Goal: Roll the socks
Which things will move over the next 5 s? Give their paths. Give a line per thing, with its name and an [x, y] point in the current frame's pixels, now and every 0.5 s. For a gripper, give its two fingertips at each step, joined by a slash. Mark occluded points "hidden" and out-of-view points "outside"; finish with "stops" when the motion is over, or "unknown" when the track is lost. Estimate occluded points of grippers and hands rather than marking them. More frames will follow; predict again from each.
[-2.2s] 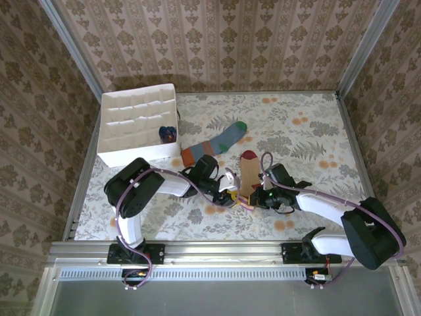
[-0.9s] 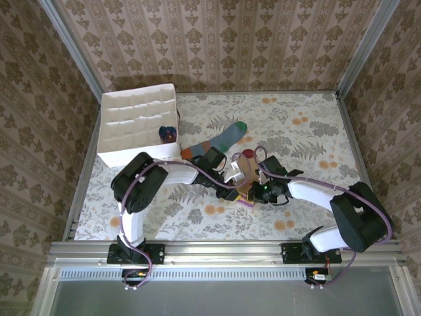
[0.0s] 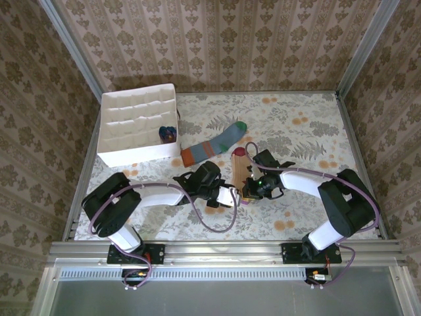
robot's right gripper: [244, 197]/[245, 198] [244, 198]/[245, 198] [250, 193]/[255, 193] [243, 191]/[250, 191] [240, 196]/[247, 196] [243, 198]/[243, 198] [242, 196]/[242, 196] [241, 196]/[241, 197] [240, 197]/[241, 197] [247, 196]/[255, 197] [245, 194]/[254, 195]

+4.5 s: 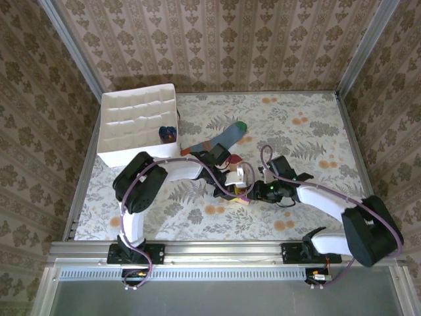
tan sock with red toe: [239, 179] [237, 180] [234, 181] [233, 180] [232, 180] [232, 180] [228, 177] [227, 176] [226, 175] [224, 174] [227, 178]
robot's left gripper: [237, 197]/[237, 197] [238, 196]/[238, 196] [235, 196]/[236, 200] [232, 187]/[232, 196] [237, 186]/[237, 194] [236, 188]/[236, 188] [236, 187]/[236, 187] [231, 183]/[232, 188] [228, 184]/[228, 192] [230, 187]/[230, 188] [235, 193]/[235, 193]
robot's right gripper: [247, 196]/[255, 197] [245, 194]/[254, 195] [246, 195]/[247, 195] [244, 194]/[245, 194] [244, 194]/[244, 194] [245, 196]/[254, 196] [242, 191]/[251, 191] [239, 187]/[240, 188] [237, 187]/[237, 187] [238, 187]/[239, 187] [243, 190]/[252, 191]

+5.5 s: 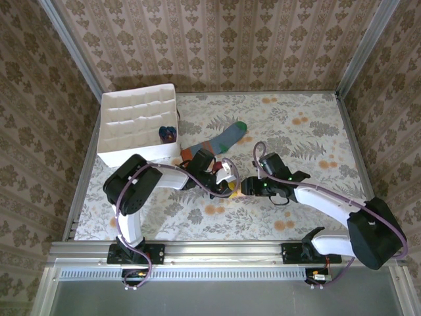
tan sock with red toe: [229, 182] [229, 182] [228, 184] [227, 185] [226, 186] [223, 186] [222, 185] [223, 184] [223, 184] [226, 188] [228, 190]
robot's left gripper: [235, 193]/[235, 193] [235, 193]/[235, 193] [221, 180]/[223, 185] [225, 176]/[227, 178] [232, 173]/[233, 175] [229, 172]/[231, 176] [220, 177]/[221, 183] [221, 187]/[221, 198] [223, 195]/[223, 195] [229, 198]/[229, 198] [224, 202]/[224, 202]
robot's right gripper: [242, 188]/[252, 189] [239, 189]/[241, 189] [237, 190]/[238, 190] [235, 193]/[235, 193] [231, 195]/[232, 194] [230, 193]/[231, 193] [229, 192]/[230, 193] [229, 192]/[230, 192] [233, 189]/[240, 190] [221, 181]/[225, 180] [224, 182]/[226, 182]

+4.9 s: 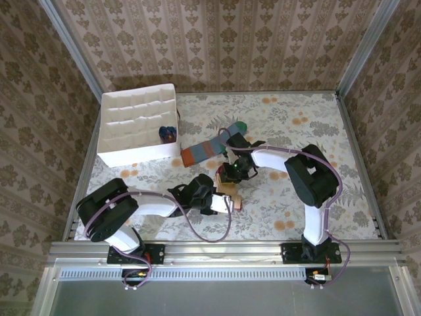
robot's left gripper: [225, 201]/[225, 201] [221, 197]/[221, 197] [223, 200]/[223, 200] [224, 200]/[224, 200] [221, 197]/[222, 202] [217, 186]/[218, 196] [224, 197]/[224, 197] [224, 194]/[224, 194] [224, 194]/[224, 194] [225, 187]/[226, 195] [229, 189]/[229, 198]
robot's right gripper: [224, 182]/[226, 182] [226, 180]/[231, 180] [237, 177]/[245, 177] [233, 195]/[241, 195] [231, 194]/[231, 194] [229, 194]/[230, 194] [229, 194]/[232, 194] [232, 193]/[242, 192] [230, 195]/[232, 194] [239, 199]/[240, 199] [234, 199]/[235, 199]

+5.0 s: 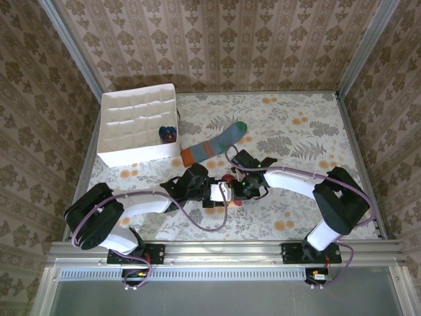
robot's left gripper: [229, 189]/[229, 198] [228, 198]/[227, 208] [232, 199]/[232, 199] [231, 195]/[231, 195] [230, 195]/[230, 195] [229, 192]/[230, 196] [226, 189]/[226, 200] [229, 194]/[229, 195] [228, 195]/[229, 196] [230, 197]/[230, 197] [225, 188]/[227, 194]
robot's right gripper: [234, 199]/[235, 199] [234, 199]/[235, 199] [236, 197]/[244, 198] [239, 191]/[250, 192] [233, 189]/[244, 189] [236, 189]/[238, 189] [237, 189]/[238, 189] [236, 189]/[242, 190] [240, 188]/[252, 189] [237, 189]/[245, 190] [237, 187]/[237, 187]

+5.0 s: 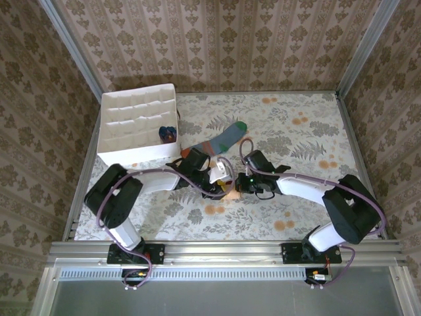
tan sock with red toe: [230, 192] [231, 190] [232, 188] [232, 187] [231, 186] [230, 186] [227, 182] [222, 177] [212, 165] [188, 137] [156, 132]
robot's left gripper: [224, 186]/[226, 193] [224, 183]/[226, 194] [230, 189]/[230, 190] [228, 184]/[228, 185] [226, 182]/[227, 183] [225, 182]/[226, 182] [225, 181]/[225, 182] [220, 179]/[222, 181] [203, 150]/[212, 167] [155, 138]/[174, 142] [118, 153]/[134, 147]
robot's right gripper: [237, 187]/[237, 187] [235, 187]/[235, 187] [234, 185]/[243, 186] [242, 180]/[254, 184] [237, 179]/[249, 186] [230, 178]/[242, 186] [229, 177]/[237, 185] [225, 174]/[227, 176] [223, 157]/[226, 158] [196, 122]/[199, 121] [152, 125]/[154, 124]

